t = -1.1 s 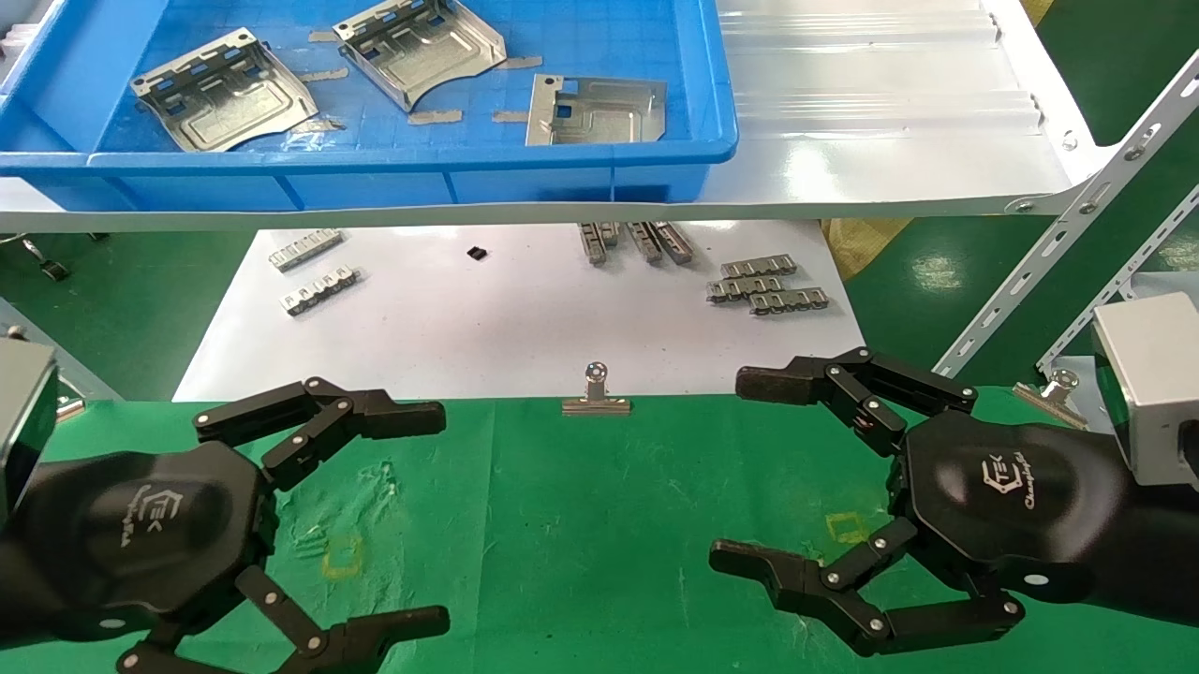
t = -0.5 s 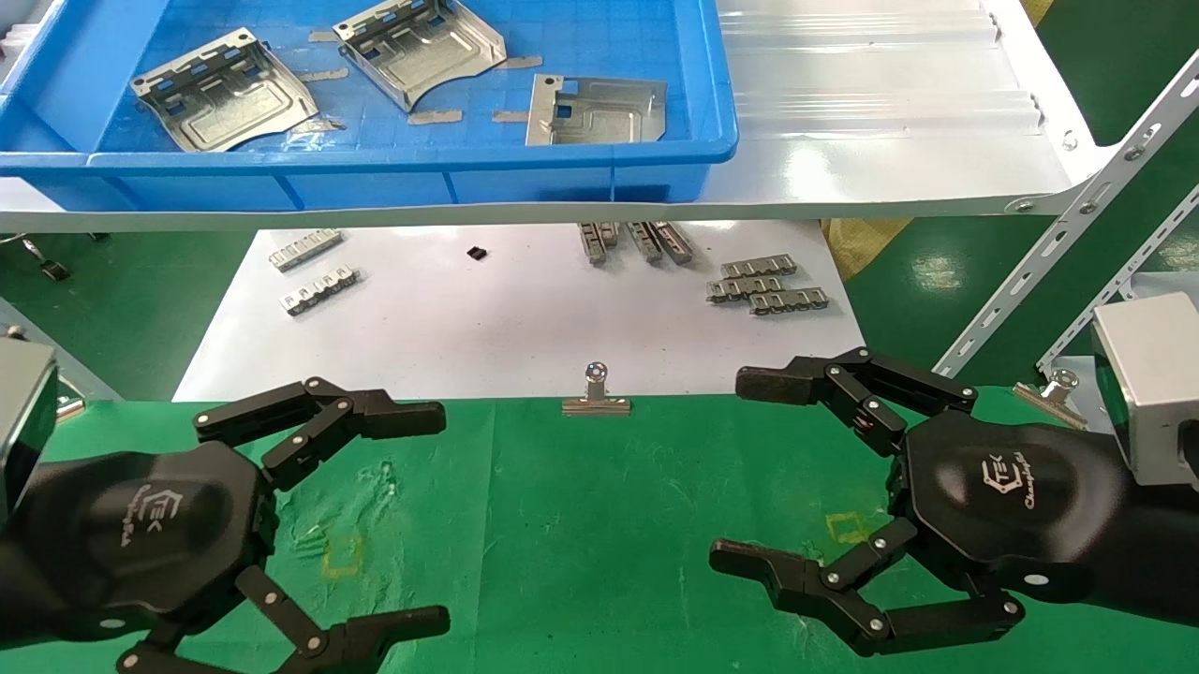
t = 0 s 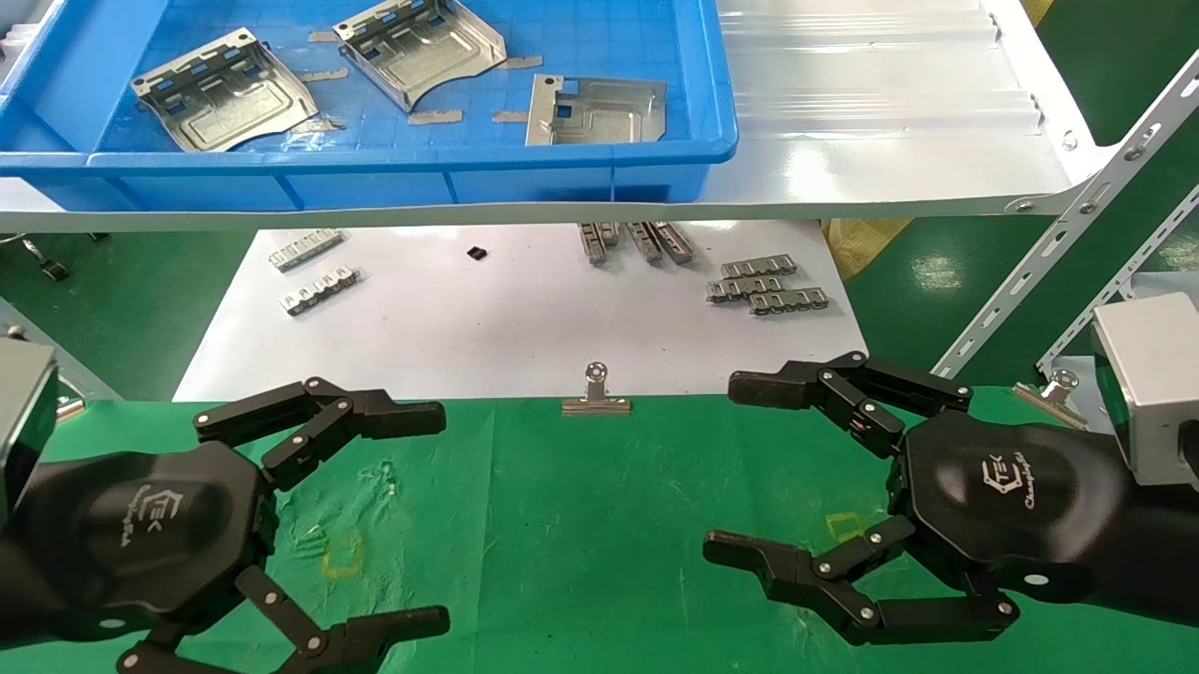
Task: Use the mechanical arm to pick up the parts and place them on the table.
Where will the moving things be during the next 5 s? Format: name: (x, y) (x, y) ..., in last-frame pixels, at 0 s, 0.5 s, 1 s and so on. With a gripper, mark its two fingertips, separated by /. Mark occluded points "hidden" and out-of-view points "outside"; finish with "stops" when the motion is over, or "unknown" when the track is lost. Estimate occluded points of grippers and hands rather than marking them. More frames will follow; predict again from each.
stamped metal bracket: (422, 49) (422, 49) (422, 49) (422, 49) (422, 49) (426, 50) (446, 56) (455, 46) (462, 37) (431, 203) (376, 354)
robot's left gripper: (443, 594)/(439, 427) (443, 594)/(439, 427) (462, 380)/(438, 237) outside outside (432, 38)/outside (406, 29)/(383, 9) outside outside (377, 193)/(373, 177) (346, 431)/(347, 416)
robot's right gripper: (718, 542)/(730, 383) (702, 509)/(712, 404) (695, 469)/(698, 435) (695, 456)/(695, 447) (695, 456)/(695, 447) (695, 470)/(698, 434) (703, 510)/(712, 403) (718, 542)/(730, 383) (724, 552)/(736, 378) stops

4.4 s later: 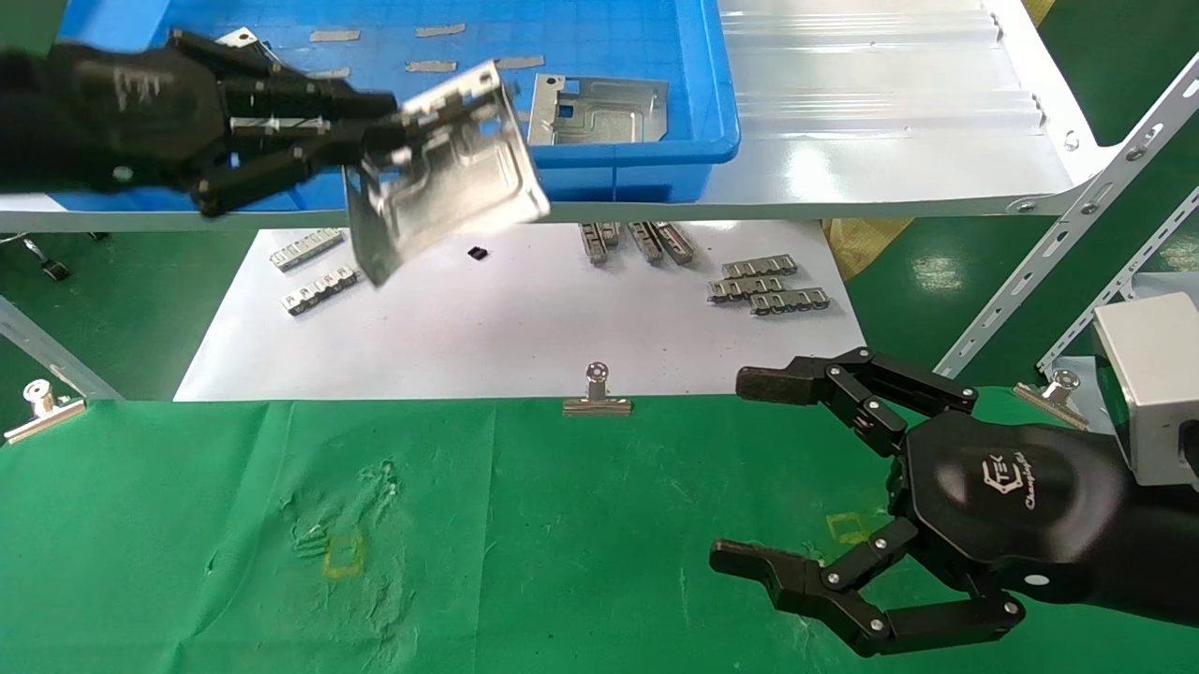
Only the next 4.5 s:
stamped metal bracket: (442, 172) (387, 323) (333, 475) (303, 566) (310, 568) stops
robot's left gripper: (382, 140)/(378, 124) (357, 401)/(357, 386) (304, 492)/(306, 479) (302, 514)/(304, 500) (314, 505)/(312, 469) (320, 516)/(313, 444) (363, 517)/(352, 423) (402, 519)/(391, 411) (429, 539)/(419, 409) (442, 591)/(438, 426)

